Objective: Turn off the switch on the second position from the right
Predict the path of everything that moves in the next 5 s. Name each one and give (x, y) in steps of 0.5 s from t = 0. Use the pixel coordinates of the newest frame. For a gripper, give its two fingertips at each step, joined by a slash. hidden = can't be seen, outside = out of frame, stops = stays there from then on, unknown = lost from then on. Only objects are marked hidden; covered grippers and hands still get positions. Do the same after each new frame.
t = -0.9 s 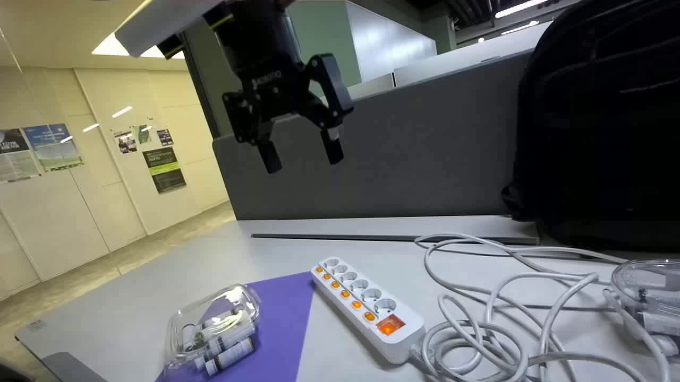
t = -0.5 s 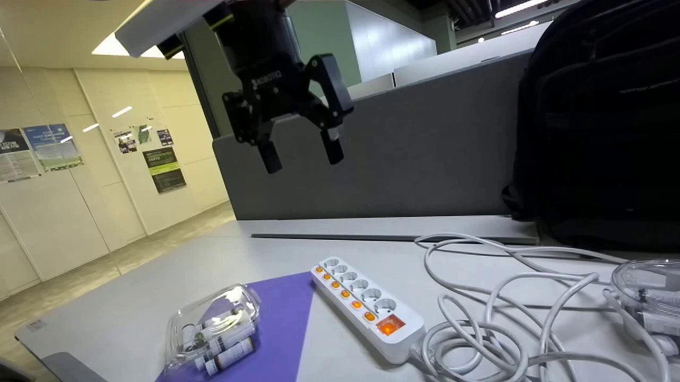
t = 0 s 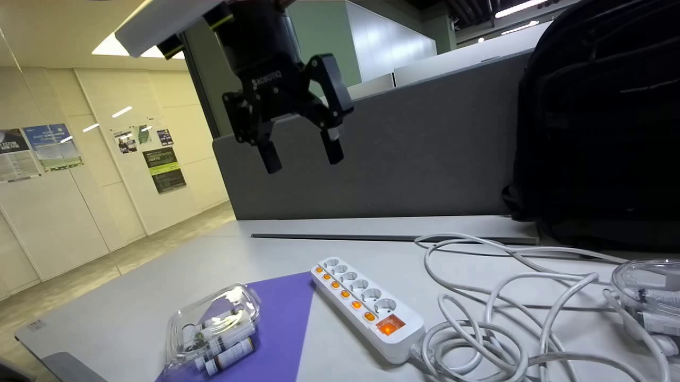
gripper: (337, 161)/(279, 170) (342, 160)/(289, 172) (328, 221)/(284, 225) (326, 248)/(307, 248) (339, 267)/(339, 267) (348, 275)/(348, 275) (359, 276)/(359, 276) (359, 293)/(359, 293) (356, 299)/(355, 299) (350, 305)/(349, 305) (350, 307)/(350, 307)

